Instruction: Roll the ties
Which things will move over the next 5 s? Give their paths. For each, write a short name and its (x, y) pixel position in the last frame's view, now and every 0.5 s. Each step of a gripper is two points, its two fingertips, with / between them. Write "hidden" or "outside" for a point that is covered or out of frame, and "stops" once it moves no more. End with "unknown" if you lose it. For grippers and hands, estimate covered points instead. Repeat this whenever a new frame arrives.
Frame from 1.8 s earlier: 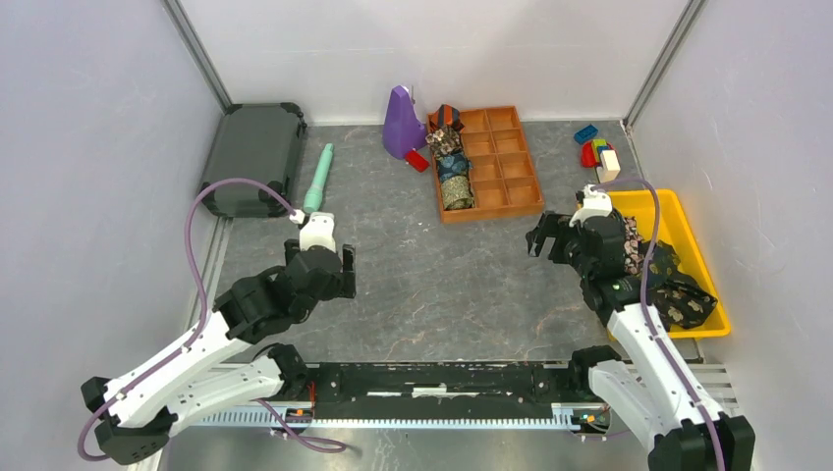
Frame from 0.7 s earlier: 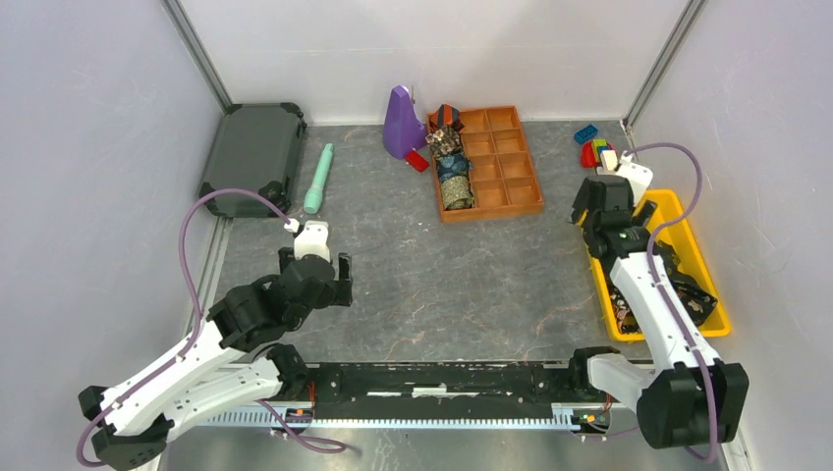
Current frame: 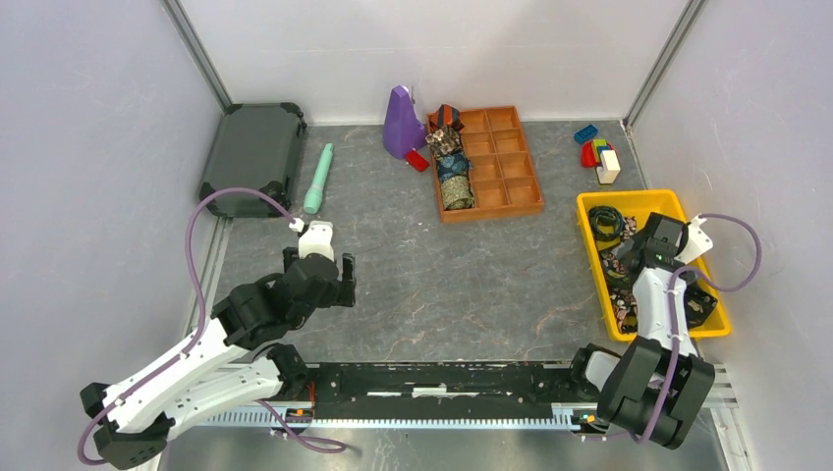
dark blue tie with gold flowers: (608, 232) (608, 232) (609, 235) (631, 208) (580, 165) (508, 150) (450, 277) (455, 291) (452, 291) (449, 290) (443, 290)
robot's left gripper: (319, 276)/(354, 280) (319, 276)/(355, 280) (319, 276)/(355, 280) (319, 276)/(355, 280) (319, 276)/(355, 280) (319, 276)/(355, 280) (318, 276)/(354, 280) (327, 276)/(359, 276) (343, 263)/(364, 257) (354, 261)/(360, 259) (331, 236)/(331, 236)
robot's right gripper: (629, 260)/(654, 289) (632, 276)/(638, 285) (644, 268)/(644, 268) (659, 193)/(659, 193) (598, 94)/(598, 94) outside (515, 246)/(515, 246) (517, 250)/(517, 250) (518, 265)/(518, 265) (519, 262)/(519, 262) (512, 250)/(512, 250)

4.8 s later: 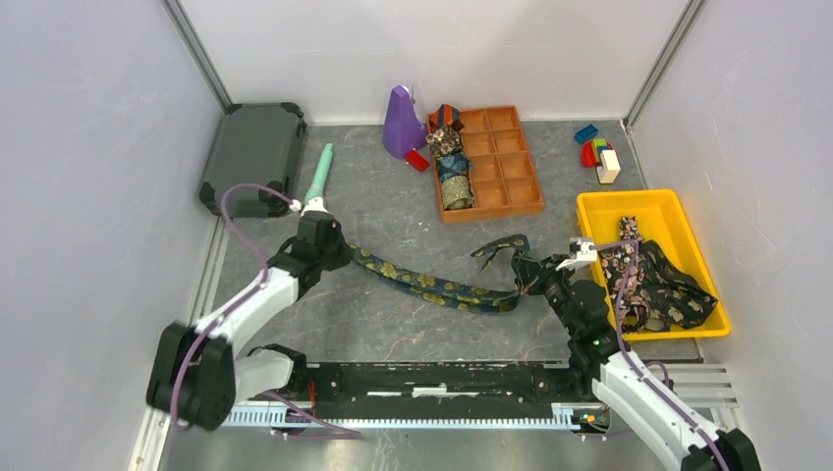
dark blue tie with gold flowers: (446, 290) (435, 289) (423, 287) (414, 286) (414, 286) (414, 286) (416, 287) (419, 288) (423, 289) (427, 280) (433, 273)
robot's left gripper: (351, 251)/(351, 251) (312, 272)/(312, 272) (309, 276)/(309, 276) (310, 278)/(310, 278) (310, 277)/(310, 277) (310, 277)/(310, 277) (310, 277)/(310, 277) (308, 278)/(308, 278) (300, 276)/(300, 276) (285, 272)/(285, 272) (293, 282)/(293, 282)
robot's right gripper: (515, 258)/(515, 258) (499, 251)/(510, 250) (504, 250)/(522, 246) (464, 256)/(480, 241) (450, 259)/(457, 244) (458, 255)/(461, 246) (466, 248)/(466, 248) (490, 225)/(490, 225) (534, 272)/(534, 272) (539, 257)/(539, 257) (552, 226)/(552, 226)

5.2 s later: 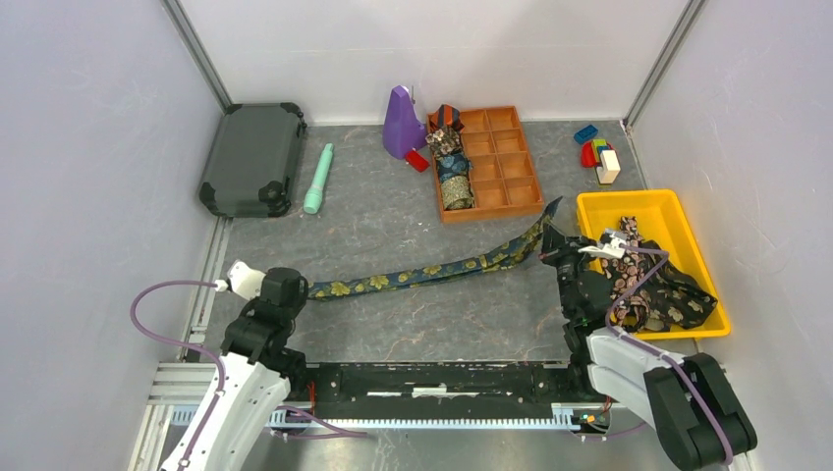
robot's left gripper: (294, 292)/(294, 292) (289, 293)/(289, 293) (278, 302)/(295, 273) (304, 281)/(329, 261) (334, 283)/(361, 271) (342, 282)/(367, 273) (331, 277)/(358, 266) (344, 305)/(366, 299) (344, 302)/(363, 295) (345, 292)/(365, 285) (304, 289)/(323, 277)
robot's right gripper: (547, 222)/(547, 222) (564, 218)/(574, 223) (528, 242)/(539, 244) (503, 266)/(512, 267) (499, 267)/(507, 267) (503, 257)/(511, 257) (475, 255)/(484, 251) (419, 225)/(427, 220) (406, 207)/(412, 201) stops

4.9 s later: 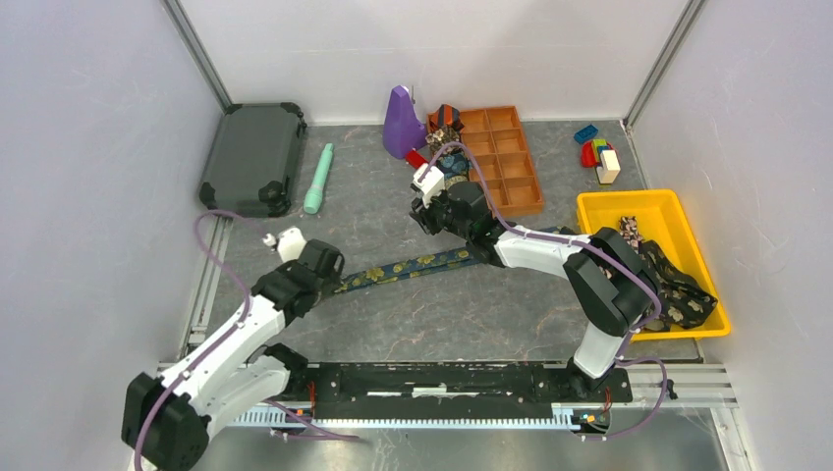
robot's left gripper: (310, 290)/(331, 278) (294, 294)/(304, 284) (295, 298)/(302, 287) (305, 289)/(314, 275) (278, 299)/(291, 279) (283, 307)/(289, 293) (287, 299)/(291, 289) (290, 293)/(290, 291) (287, 296)/(292, 285) (288, 293)/(290, 289) (289, 291)/(289, 291)
robot's right gripper: (411, 212)/(417, 205) (411, 211)/(417, 205) (411, 211)/(417, 205) (412, 212)/(418, 206) (412, 212)/(418, 206) (412, 213)/(418, 206) (412, 213)/(418, 206) (409, 216)/(414, 209) (374, 241)/(376, 236) (349, 279)/(349, 279) (333, 280)/(333, 280)

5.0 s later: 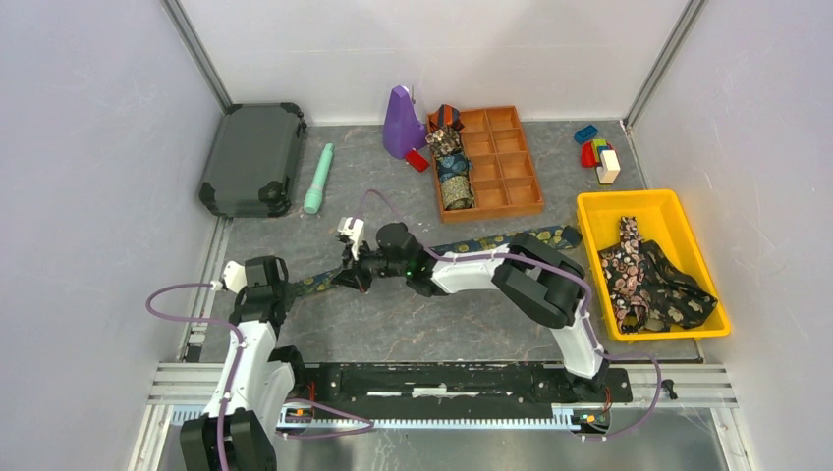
robot's right gripper: (331, 280)/(331, 280) (308, 289)/(308, 289) (307, 285)/(307, 285) (308, 283)/(308, 283) (309, 282)/(309, 282) (303, 281)/(303, 281) (300, 285)/(300, 285) (308, 289)/(308, 289) (308, 302)/(308, 302) (306, 291)/(306, 291) (318, 306)/(318, 306)

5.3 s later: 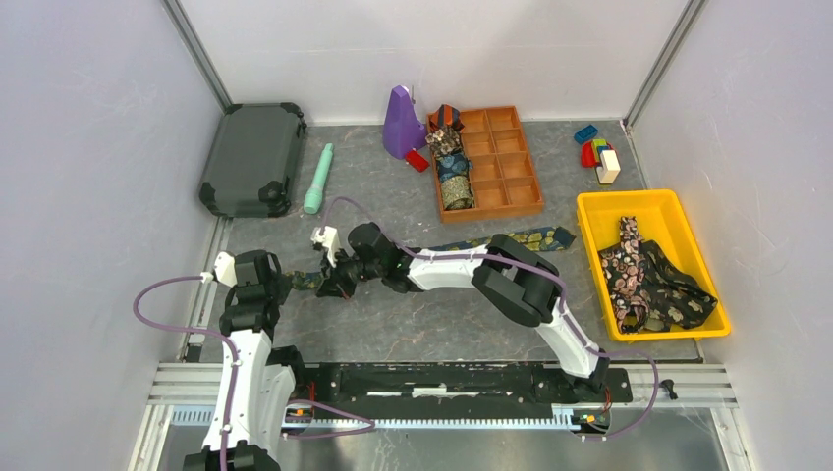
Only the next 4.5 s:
robot's right gripper: (318, 292)/(318, 292) (311, 267)/(311, 267) (319, 274)/(319, 274) (308, 275)/(308, 275) (304, 277)/(304, 277) (313, 280)/(313, 280) (314, 281)/(314, 281) (302, 285)/(302, 285) (301, 284)/(301, 284) (314, 280)/(314, 280)

